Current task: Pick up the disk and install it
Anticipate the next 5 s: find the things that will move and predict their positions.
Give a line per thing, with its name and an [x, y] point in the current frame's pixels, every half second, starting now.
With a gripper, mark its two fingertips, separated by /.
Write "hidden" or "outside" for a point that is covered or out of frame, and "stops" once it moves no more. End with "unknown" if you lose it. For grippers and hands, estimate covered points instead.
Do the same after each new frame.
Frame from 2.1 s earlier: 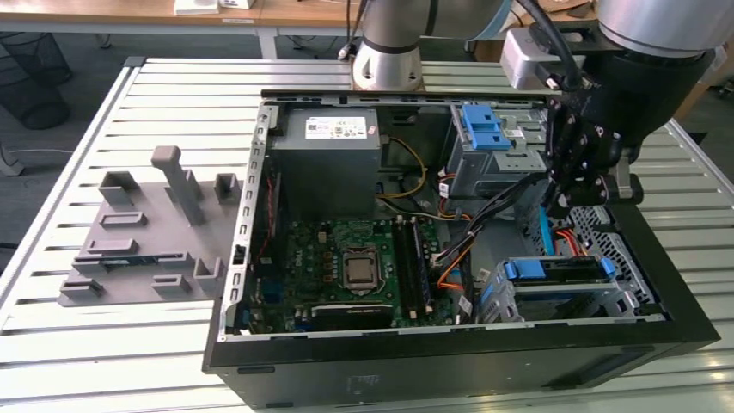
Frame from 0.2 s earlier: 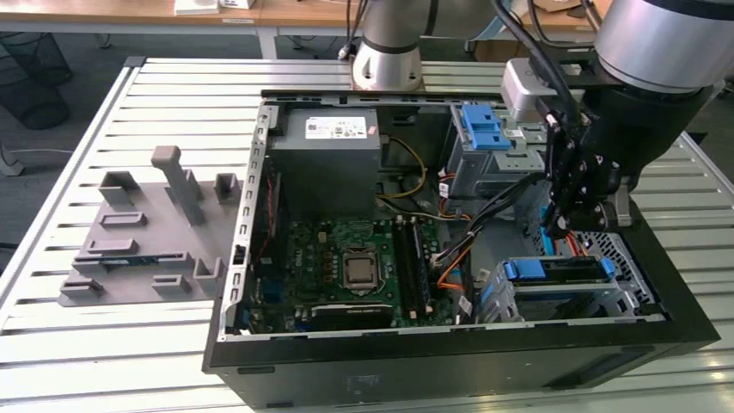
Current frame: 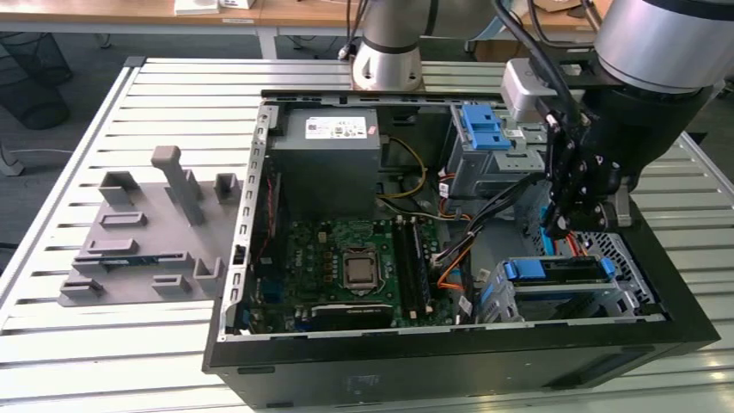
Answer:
gripper: [552, 228]/[554, 233] [553, 233]/[555, 239] [554, 240]/[556, 245] [553, 242]/[555, 247] [554, 246]/[556, 251] [554, 246]/[556, 252] [554, 248]/[556, 253] [555, 254]/[557, 260] stops

